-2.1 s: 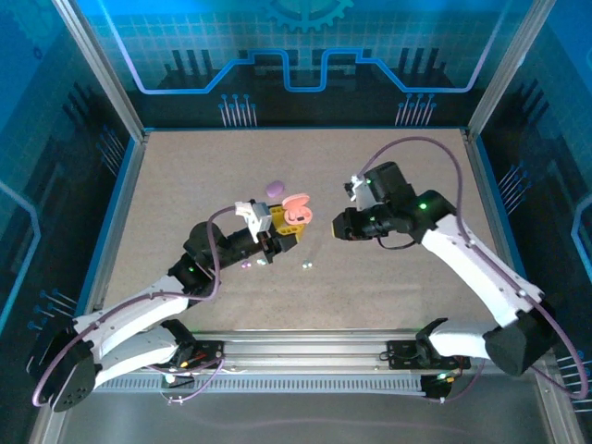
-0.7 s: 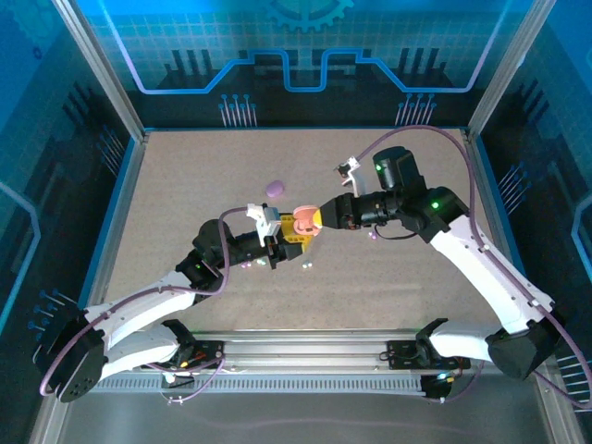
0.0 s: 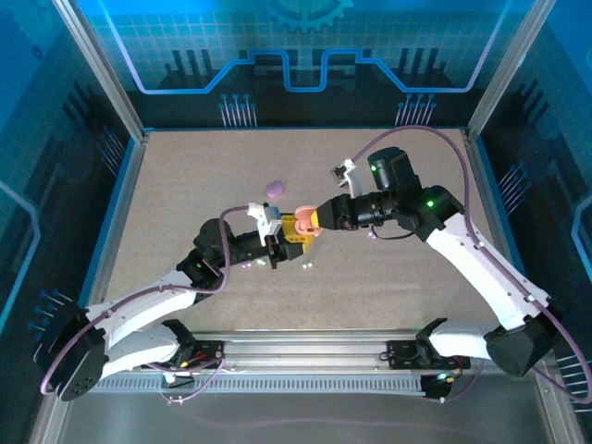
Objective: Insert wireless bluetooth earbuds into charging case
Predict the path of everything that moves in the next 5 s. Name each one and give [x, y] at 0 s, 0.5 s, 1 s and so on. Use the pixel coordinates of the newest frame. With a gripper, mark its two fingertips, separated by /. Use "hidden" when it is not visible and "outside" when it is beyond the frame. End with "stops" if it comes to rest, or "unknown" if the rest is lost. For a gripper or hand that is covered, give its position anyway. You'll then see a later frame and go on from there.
robot's right gripper: [311, 219]/[316, 220] [311, 219]/[318, 220] [312, 218]/[320, 219] [328, 207]/[338, 208] [324, 192]/[335, 202] [316, 205]/[328, 213] [314, 219]/[320, 225] [312, 220]/[316, 225] [313, 220]/[316, 224] [314, 219]/[317, 223] [321, 215]/[324, 219]

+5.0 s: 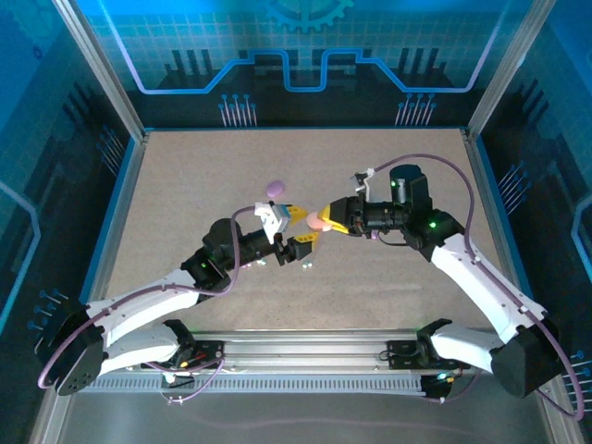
pink earbud charging case: [318, 221] [333, 216] stops
robot's left gripper: [305, 212]/[318, 231] [287, 204]/[308, 227] [257, 194]/[288, 207] [254, 195]/[284, 207] [257, 197]/[286, 208] [257, 197]/[287, 208] [257, 197]/[286, 208] [269, 205]/[296, 215] stops
robot's right gripper: [321, 215]/[324, 219] [335, 209]/[339, 214] [324, 204]/[329, 208] [325, 205]/[332, 210] [329, 206]/[341, 213] [350, 184]/[363, 189] [360, 181]/[372, 185] [357, 195]/[369, 198] [360, 204]/[374, 208] [359, 213]/[375, 213] [364, 214]/[373, 213]

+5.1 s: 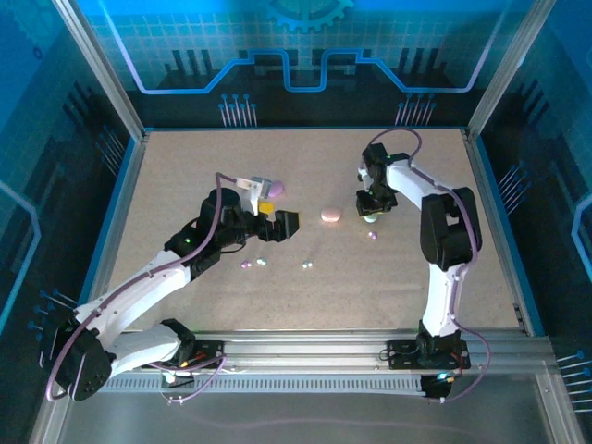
mint green earbud charging case: [369, 215] [348, 214] [331, 214] [331, 213] hidden [329, 206] [331, 204] [331, 202] [331, 202] [330, 202] [329, 207]
robot's left gripper: [271, 206]/[297, 215] [281, 201]/[299, 205] [310, 203]/[322, 210] [326, 210]/[335, 216] [327, 212]/[332, 214] [320, 201]/[324, 202] [323, 199]/[326, 199] [323, 197]/[326, 197] [323, 197]/[326, 197] [323, 198]/[326, 197] [318, 201]/[326, 202]
robot's right gripper: [364, 213]/[374, 211] [341, 205]/[351, 198] [328, 219]/[335, 208] [326, 220]/[333, 208] [325, 221]/[334, 207] [329, 218]/[344, 198] [326, 213]/[338, 194] [327, 211]/[340, 192] [327, 211]/[340, 191] [327, 211]/[338, 193] [330, 214]/[337, 201]

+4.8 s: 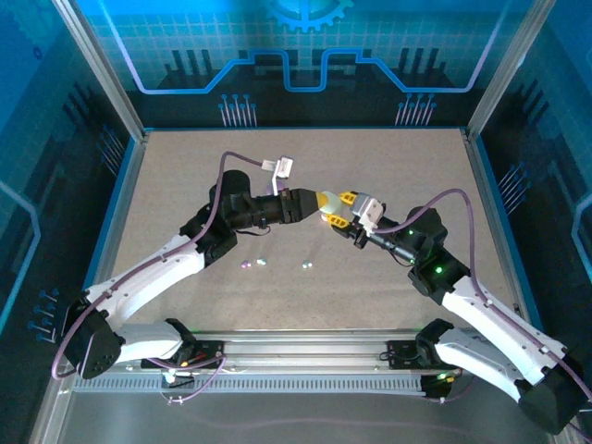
mint green earbud charging case: [330, 203] [327, 212] [323, 217] [320, 222] [318, 224] [319, 225] [319, 226] [320, 226] [319, 224] [319, 223] [321, 231]
robot's left gripper: [322, 199]/[326, 198] [305, 207]/[315, 221] [309, 214]/[315, 234] [313, 219]/[317, 236] [315, 220]/[318, 233] [316, 222]/[319, 235] [316, 225]/[318, 237] [316, 225]/[318, 237] [316, 225]/[318, 236] [316, 224]/[318, 235] [319, 233]/[320, 244]
robot's right gripper: [328, 211]/[337, 198] [327, 221]/[331, 210] [323, 231]/[324, 219] [322, 233]/[323, 221] [322, 233]/[322, 221] [322, 234]/[323, 222] [322, 235]/[322, 224] [323, 236]/[323, 221] [323, 231]/[325, 215] [323, 228]/[325, 214] [324, 216]/[327, 202]

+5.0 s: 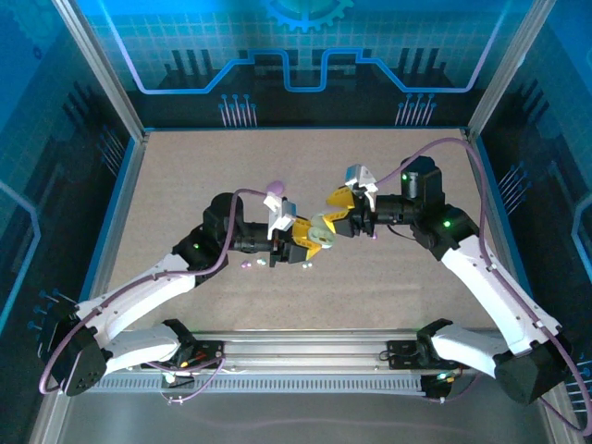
mint green earbud charging case: [321, 231] [321, 231] [321, 229] [319, 229] [319, 229] [319, 229] [309, 220] [293, 211] [279, 208] [265, 206] [258, 204]
robot's left gripper: [319, 233]/[320, 244] [318, 233]/[319, 245] [318, 231]/[320, 242] [318, 226]/[321, 247] [320, 227]/[323, 247] [321, 229]/[323, 244] [319, 227]/[322, 239] [281, 208]/[290, 218] [257, 205]/[267, 215] stops
robot's right gripper: [324, 216]/[327, 202] [321, 221]/[322, 209] [322, 219]/[322, 216] [319, 219]/[320, 216] [320, 217]/[321, 214] [319, 217]/[320, 214] [320, 217]/[324, 204] [342, 199]/[352, 199] [303, 259]/[315, 259] [291, 258]/[302, 255] [299, 268]/[309, 265]

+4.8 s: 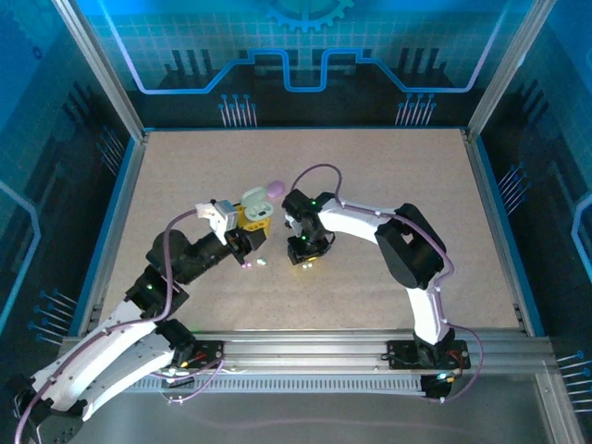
mint green earbud charging case: [257, 204] [260, 204] [261, 204] [261, 204] [261, 204] [262, 204] [263, 204] [272, 206] [282, 207] [289, 210] [291, 212]
mint green earbud: [307, 265] [304, 275] [302, 276] [302, 276] [303, 276] [305, 265] [306, 250] [308, 236] [310, 223] [309, 215] [304, 216]
robot's left gripper: [257, 207]/[267, 217] [260, 208]/[270, 217] [261, 208]/[270, 217] [261, 208]/[270, 217] [261, 208]/[271, 217] [262, 208]/[271, 217] [263, 208]/[272, 217] [267, 207]/[277, 216] [283, 209]/[291, 220] [291, 211]/[298, 223] [293, 214]/[299, 226]
robot's right gripper: [296, 262]/[306, 259] [297, 272]/[307, 269] [296, 268]/[306, 266] [295, 274]/[303, 271] [297, 276]/[304, 273] [298, 275]/[303, 273] [297, 257]/[301, 256] [319, 207]/[320, 209] [318, 200]/[319, 202] [306, 212]/[307, 212] [301, 210]/[302, 211]

